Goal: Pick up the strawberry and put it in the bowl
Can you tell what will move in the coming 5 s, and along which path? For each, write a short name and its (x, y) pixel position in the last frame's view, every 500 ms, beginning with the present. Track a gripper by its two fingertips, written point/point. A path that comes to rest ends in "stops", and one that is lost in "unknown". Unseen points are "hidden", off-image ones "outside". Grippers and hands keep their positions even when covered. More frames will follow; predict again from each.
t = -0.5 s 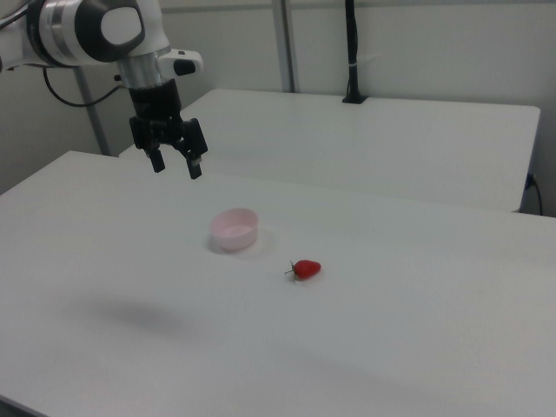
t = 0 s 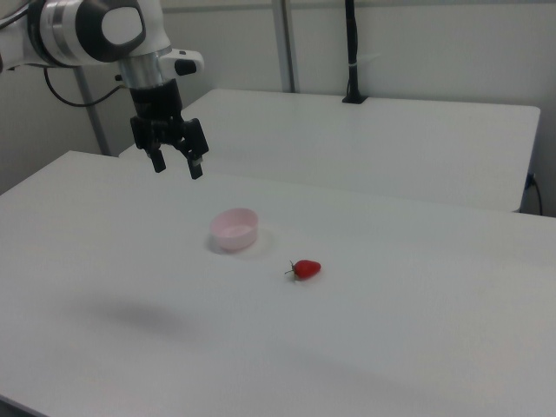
red strawberry: (305, 269) (305, 269) (305, 269) (305, 269) (305, 269) (305, 269) (281, 246) (257, 222) (242, 219) (233, 228) (227, 234)
gripper: (198, 177)/(165, 171) (199, 177)/(166, 172) (237, 192)/(205, 183) (286, 234)/(264, 216) (309, 262)/(293, 242) (317, 277)/(307, 260) (316, 272)/(308, 263) (278, 225)/(269, 217) (243, 218)/(233, 210) (241, 217)/(220, 205) (201, 186)/(173, 181)

